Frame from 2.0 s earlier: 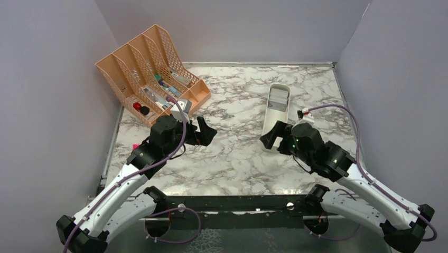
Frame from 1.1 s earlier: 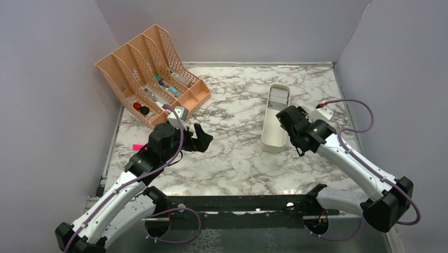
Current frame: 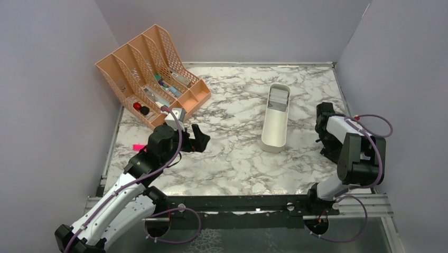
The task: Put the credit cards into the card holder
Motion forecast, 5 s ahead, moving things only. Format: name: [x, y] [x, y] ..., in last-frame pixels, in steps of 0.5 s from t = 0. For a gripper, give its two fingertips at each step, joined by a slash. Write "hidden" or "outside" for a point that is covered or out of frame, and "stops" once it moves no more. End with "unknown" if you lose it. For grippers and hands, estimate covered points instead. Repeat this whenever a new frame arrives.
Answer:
black card holder: [334, 152] [334, 152] [334, 152] [335, 153] [335, 154] [334, 153] [333, 150] [320, 129] [298, 114] [290, 128] [284, 124]
robot's left gripper: [191, 134]/[208, 136] [187, 134]/[206, 135] [185, 134]/[204, 135] [185, 134]/[204, 135] [185, 134]/[204, 136] [186, 135]/[204, 136] [186, 135]/[204, 137] [185, 134]/[204, 136] [190, 138]/[208, 140] [204, 136]/[219, 139] [206, 130]/[218, 134]
robot's right gripper: [332, 145]/[336, 153] [338, 146]/[341, 152] [339, 147]/[341, 152] [338, 151]/[338, 151] [335, 142]/[340, 149] [337, 146]/[342, 155] [338, 146]/[338, 146] [337, 126]/[337, 126] [315, 104]/[315, 104] [299, 117]/[299, 117] [284, 119]/[284, 119]

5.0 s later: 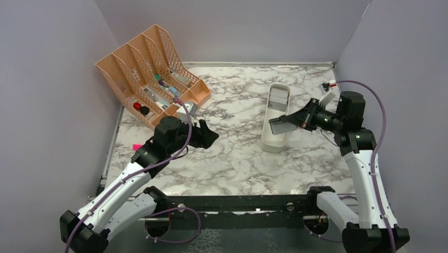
black card holder: [283, 124] [257, 133] [237, 146] [231, 141] [229, 142] [229, 144] [230, 140] [230, 138] [229, 136] [228, 140] [225, 155]
robot's left gripper: [206, 130]/[218, 134] [214, 121]/[226, 130] [221, 121]/[231, 138] [225, 129]/[229, 137] [226, 129]/[226, 129] [222, 138]/[222, 138] [220, 132]/[220, 132] [221, 131]/[221, 131] [221, 130]/[221, 130] [221, 133]/[221, 133] [216, 149]/[217, 148]
robot's right gripper: [285, 118]/[285, 118] [253, 131]/[253, 131] [236, 134]/[236, 134] [233, 129]/[233, 129] [235, 128]/[238, 128] [240, 147]/[249, 148] [235, 143]/[241, 148] [235, 140]/[240, 147] [234, 137]/[237, 144] [231, 137]/[233, 142] [224, 145]/[229, 151]

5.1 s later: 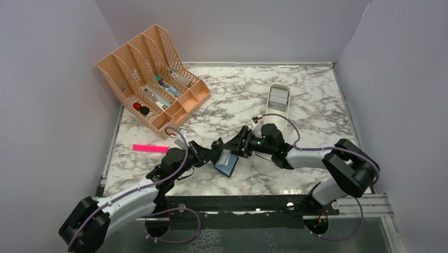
robot's right gripper: [222, 147]/[227, 151] [217, 148]/[222, 151] [216, 147]/[220, 151] [212, 146]/[216, 149] [222, 142]/[230, 146] [230, 154]/[240, 160] [227, 156]/[236, 162] [224, 156]/[234, 162] [219, 150]/[227, 156] [211, 146]/[219, 152] [209, 147]/[216, 152]

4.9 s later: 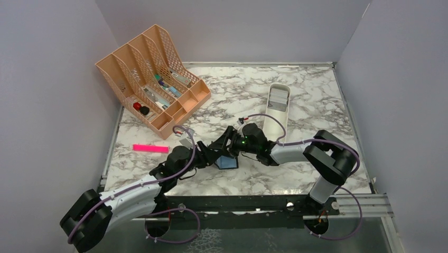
black card holder: [224, 159] [223, 158] [222, 158] [221, 157] [226, 158] [231, 159] [228, 158] [230, 159] [235, 163] stops
robot's left gripper: [215, 155]/[220, 153] [215, 157]/[217, 156] [212, 155]/[216, 155] [211, 154]/[211, 154] [217, 153]/[217, 153] [220, 160]/[222, 160] [212, 158]/[217, 156] [210, 157]/[210, 157] [221, 165]/[221, 165] [216, 161]/[220, 160] [226, 161]/[227, 161]
robot's right gripper: [209, 147]/[216, 152] [208, 146]/[215, 151] [209, 146]/[216, 151] [208, 145]/[215, 150] [219, 145]/[228, 145] [231, 157]/[236, 157] [228, 161]/[233, 161] [221, 154]/[225, 154] [225, 156]/[228, 156] [229, 159]/[231, 159] [231, 161]/[233, 160]

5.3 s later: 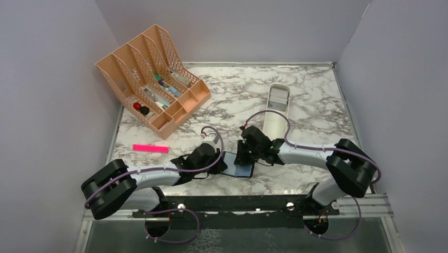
black card holder: [237, 164] [244, 167] [244, 167] [245, 168] [246, 169] [242, 168] [238, 167] stops
robot's left gripper: [226, 166]/[227, 166] [224, 166]/[225, 167] [222, 163]/[230, 163] [218, 165]/[229, 166] [220, 158]/[227, 159] [222, 156]/[222, 156] [213, 163]/[213, 163] [215, 156]/[223, 155] [227, 160]/[229, 160] [233, 159]/[234, 159] [224, 164]/[225, 164]
robot's right gripper: [235, 163]/[237, 162] [243, 166]/[245, 166] [240, 165]/[242, 165] [241, 166]/[243, 165] [242, 168]/[244, 167] [245, 168]/[247, 168] [240, 166]/[243, 166] [233, 167]/[236, 167] stops

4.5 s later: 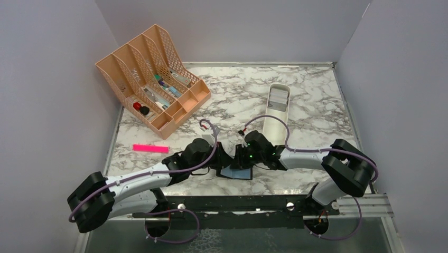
robot's left gripper: [233, 160]/[234, 160] [223, 164]/[224, 164] [222, 165]/[223, 165] [221, 165]/[222, 165] [221, 165]/[222, 165] stops
robot's right gripper: [231, 167]/[233, 167] [234, 166]/[236, 166] [237, 168]/[239, 167] [235, 155]/[238, 154] [255, 117]/[261, 114] [278, 96]/[286, 91] [276, 104]/[280, 97] [276, 103]/[280, 96] [276, 102]/[278, 99] stops

